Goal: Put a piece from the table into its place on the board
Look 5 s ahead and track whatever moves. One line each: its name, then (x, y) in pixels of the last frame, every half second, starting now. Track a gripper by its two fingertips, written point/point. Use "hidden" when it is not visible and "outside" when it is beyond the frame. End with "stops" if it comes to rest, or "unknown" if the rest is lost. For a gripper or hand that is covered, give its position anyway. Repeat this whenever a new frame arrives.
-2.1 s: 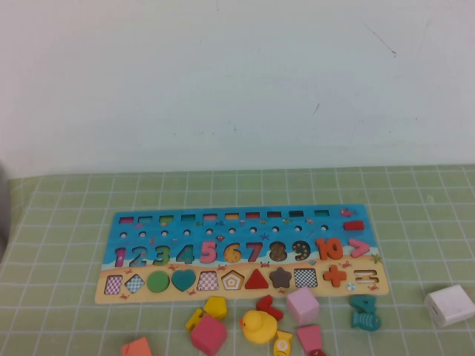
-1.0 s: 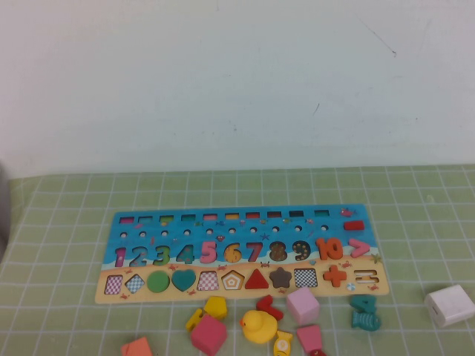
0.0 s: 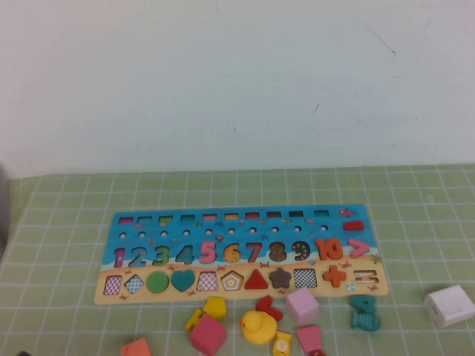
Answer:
black robot gripper: outside outside outside outside outside outside outside outside outside (234, 346)/(209, 338) (229, 317)/(217, 306)

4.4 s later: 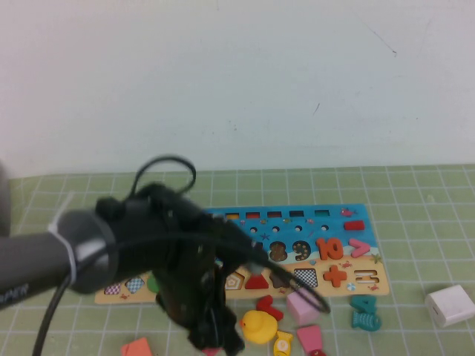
black robot gripper: (235, 352)/(207, 345) (230, 323)/(215, 312) (225, 294)/(224, 280) (220, 266)/(232, 247) (223, 268)/(235, 250) (226, 270)/(237, 252) (226, 270)/(237, 253) (225, 264)/(236, 244) (208, 269)/(220, 238) (182, 285)/(195, 237) (108, 330)/(118, 307)

